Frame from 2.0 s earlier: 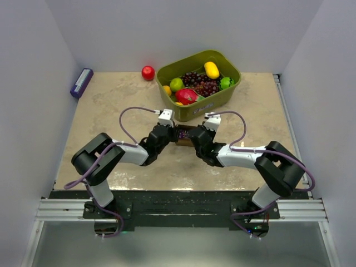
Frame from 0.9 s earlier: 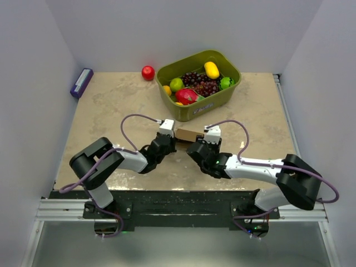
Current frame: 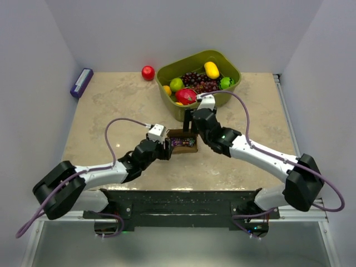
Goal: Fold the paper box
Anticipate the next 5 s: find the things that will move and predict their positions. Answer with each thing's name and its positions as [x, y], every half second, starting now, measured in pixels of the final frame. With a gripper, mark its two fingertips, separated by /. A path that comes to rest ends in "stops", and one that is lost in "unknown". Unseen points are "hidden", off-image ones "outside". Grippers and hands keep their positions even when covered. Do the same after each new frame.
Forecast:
brown paper box: [183, 141] [183, 141] [183, 141] [183, 141] [185, 140] [185, 137] [184, 132] [184, 131] [183, 137] [185, 143] [186, 143]
robot's left gripper: [163, 142]/[173, 146] [162, 123]/[173, 124] [158, 128]/[169, 130] [159, 133]/[168, 137] [168, 131]/[173, 134] [172, 129]/[172, 129] [175, 116]/[175, 116] [175, 123]/[175, 123] [175, 130]/[175, 130] [175, 137]/[175, 137] [175, 141]/[175, 141]
robot's right gripper: [185, 120]/[201, 119] [187, 121]/[201, 122] [193, 127]/[206, 129] [195, 128]/[205, 127] [195, 132]/[202, 130] [198, 130]/[198, 130] [199, 121]/[199, 121] [198, 130]/[198, 130] [193, 134]/[200, 134] [191, 146]/[202, 144] [182, 138]/[190, 137]

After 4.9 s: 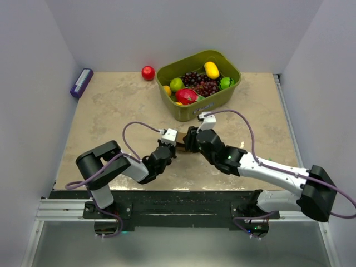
robot's left gripper: [175, 140]/[175, 140] [171, 146]/[176, 148] [165, 150]/[176, 156] [163, 145]/[175, 149] [167, 145]/[177, 147] [173, 144]/[180, 145] [174, 144]/[179, 145] [174, 144]/[178, 145] [171, 144]/[178, 146] [166, 137]/[176, 140] [163, 137]/[173, 139]
robot's right gripper: [184, 138]/[192, 137] [182, 144]/[189, 143] [182, 143]/[188, 143] [181, 143]/[189, 143] [182, 143]/[189, 143] [188, 137]/[200, 137] [198, 146]/[210, 146] [199, 145]/[201, 146] [199, 144]/[203, 144] [197, 145]/[205, 146] [192, 145]/[201, 146]

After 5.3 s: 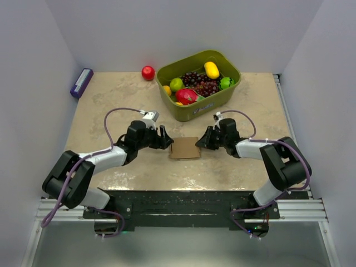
brown paper box: [185, 148] [186, 148] [187, 148] [187, 147] [189, 147] [185, 151] [179, 152] [176, 152] [175, 155] [177, 155] [174, 161]
robot's left gripper: [162, 138]/[173, 141] [163, 141]/[173, 143] [168, 147]/[177, 147] [178, 148]/[183, 148] [182, 145]/[185, 144] [180, 148]/[182, 146] [172, 151]/[174, 149] [168, 155]/[169, 152] [152, 147]/[156, 142] [152, 134]/[158, 138] [163, 138]/[168, 146]
robot's right gripper: [197, 144]/[198, 145] [199, 144]/[199, 144] [200, 144]/[200, 144] [200, 144]/[200, 144] [200, 143]/[207, 145] [190, 149]/[203, 143] [171, 169]/[182, 156] [179, 161]/[185, 154] [181, 160]/[183, 156] [183, 161]/[185, 157] [180, 168]/[182, 164]

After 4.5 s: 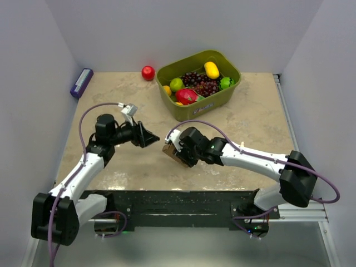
brown paper box: [177, 155] [174, 161] [175, 162] [177, 162] [181, 161] [187, 159] [188, 159] [188, 159] [188, 159] stops
robot's left gripper: [152, 134]/[158, 138] [163, 138]/[168, 146] [168, 144]/[172, 152] [171, 148]/[173, 151] [171, 148]/[173, 150] [172, 153]/[172, 154] [172, 155]/[173, 155] [173, 150]/[178, 153] [169, 143]/[176, 148] [173, 143]/[177, 146] [173, 144]/[175, 146]
robot's right gripper: [183, 161]/[185, 157] [180, 168]/[182, 164] [180, 167]/[182, 163] [182, 169]/[184, 165] [184, 166]/[186, 163] [184, 163]/[190, 154] [184, 161]/[191, 152] [185, 159]/[189, 154] [185, 159]/[189, 155] [184, 160]/[187, 156] [183, 160]/[186, 157]

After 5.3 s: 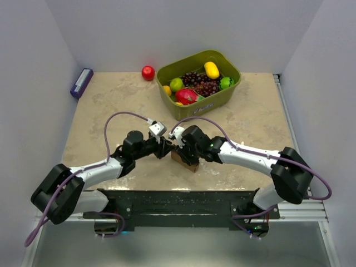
robot's left gripper: [172, 143]/[174, 146] [172, 144]/[173, 145] [173, 145]/[173, 146] [173, 146]/[173, 146] [172, 148]/[172, 148] [172, 149]/[172, 149] [171, 150]/[171, 150] [167, 148]/[167, 148] stops
robot's right gripper: [183, 160]/[186, 157] [183, 160]/[186, 157] [183, 160]/[186, 157] [183, 160]/[186, 156] [183, 161]/[186, 157] [183, 161]/[186, 157] [183, 161]/[186, 157] [181, 157]/[183, 153] [180, 157]/[182, 153] [180, 157]/[182, 153] [180, 157]/[189, 146]

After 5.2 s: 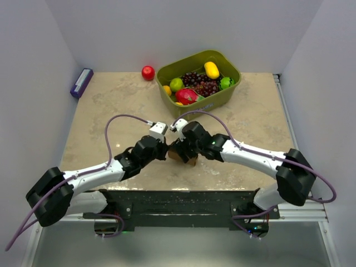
robot's right gripper: [180, 155]/[191, 144] [196, 152]/[206, 147] [197, 158]/[202, 157] [197, 157]/[199, 157] [199, 155]/[200, 155] [199, 155]/[199, 155] [200, 153]/[200, 153] [200, 153]/[200, 153] [201, 153]/[201, 153] [202, 152]/[202, 152] [203, 151]/[203, 151]

